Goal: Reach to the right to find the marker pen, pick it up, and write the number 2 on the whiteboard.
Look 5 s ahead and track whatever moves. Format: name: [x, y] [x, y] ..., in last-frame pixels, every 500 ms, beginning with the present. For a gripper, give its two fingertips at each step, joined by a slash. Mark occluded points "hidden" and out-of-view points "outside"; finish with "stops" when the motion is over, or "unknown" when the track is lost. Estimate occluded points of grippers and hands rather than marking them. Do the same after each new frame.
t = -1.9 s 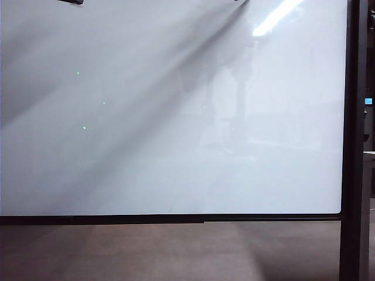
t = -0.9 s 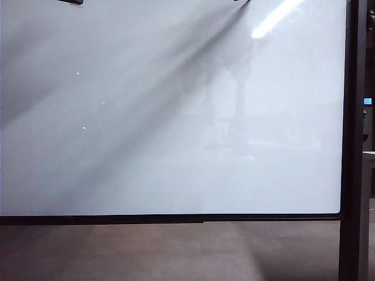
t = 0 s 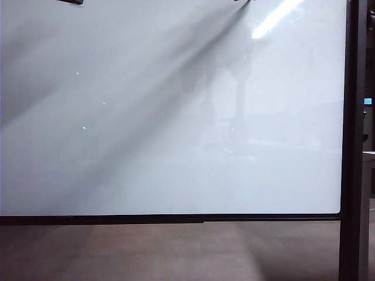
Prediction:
right gripper: outside outside outside [262, 1]/[275, 0] [260, 1]/[273, 1] [257, 2]/[270, 1] [253, 3]/[267, 2] [255, 3]/[268, 2] [256, 2]/[270, 1] [257, 1]/[271, 1] [258, 1]/[273, 0]

